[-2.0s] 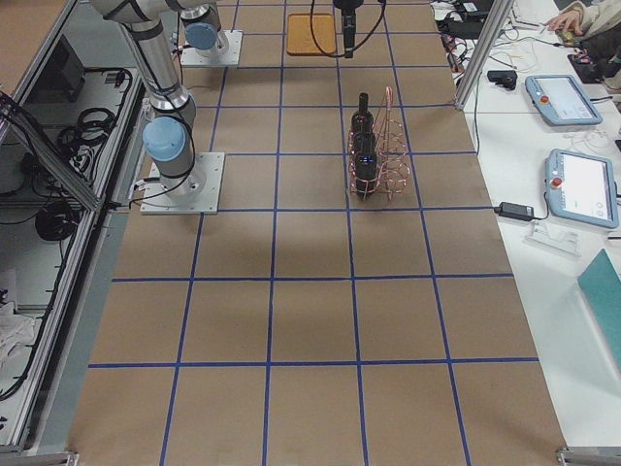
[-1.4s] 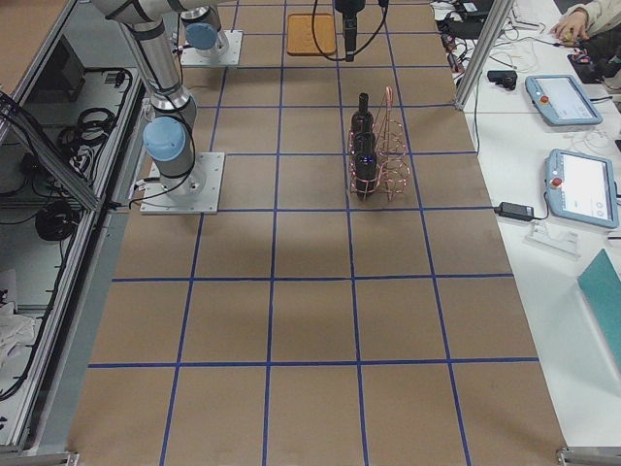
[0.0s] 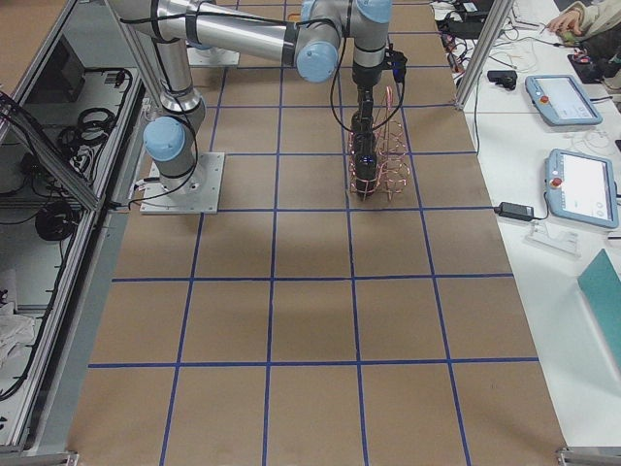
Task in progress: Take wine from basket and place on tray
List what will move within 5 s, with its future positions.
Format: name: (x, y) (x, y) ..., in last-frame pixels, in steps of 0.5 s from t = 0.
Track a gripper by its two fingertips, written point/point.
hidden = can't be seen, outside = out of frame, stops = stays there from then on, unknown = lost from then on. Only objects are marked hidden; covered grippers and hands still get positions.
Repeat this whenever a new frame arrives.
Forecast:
dark wine bottle: (364, 149) (364, 149) (364, 147) (366, 143) (365, 137) (343, 94) (329, 69) (327, 68) (327, 70) (328, 73) (329, 76)
robot's right gripper: (362, 102)/(364, 121) (364, 111)/(366, 127) (365, 116)/(367, 131) (364, 120)/(366, 130) (368, 112)/(369, 120) (349, 64)/(350, 72) (324, 29)/(323, 35) (323, 37)/(322, 43) (324, 45)/(323, 51) (327, 47)/(326, 54) (340, 31)/(340, 46)

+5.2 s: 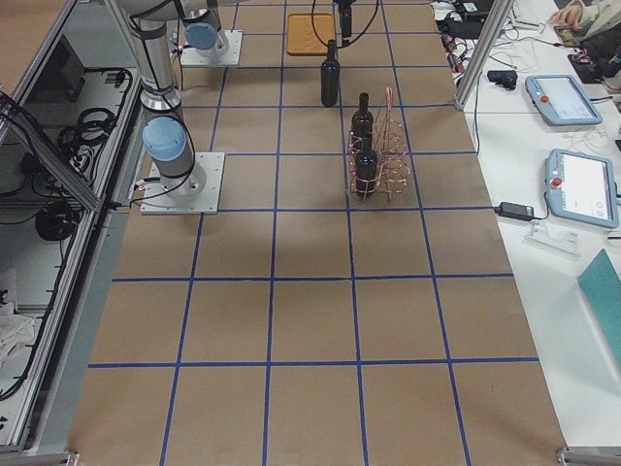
dark wine bottle: (330, 77) (330, 77) (330, 77) (330, 77) (330, 77) (330, 77) (330, 77) (330, 77) (324, 61) (316, 39) (308, 17)
robot's left gripper: outside outside outside outside outside/(336, 12) (336, 23)/(341, 37) (333, 36)/(336, 50) (329, 43)/(330, 49) (327, 34)/(328, 40) outside outside
robot's right gripper: (344, 31)/(347, 48) (337, 46)/(343, 64) (335, 48)/(341, 67) stops

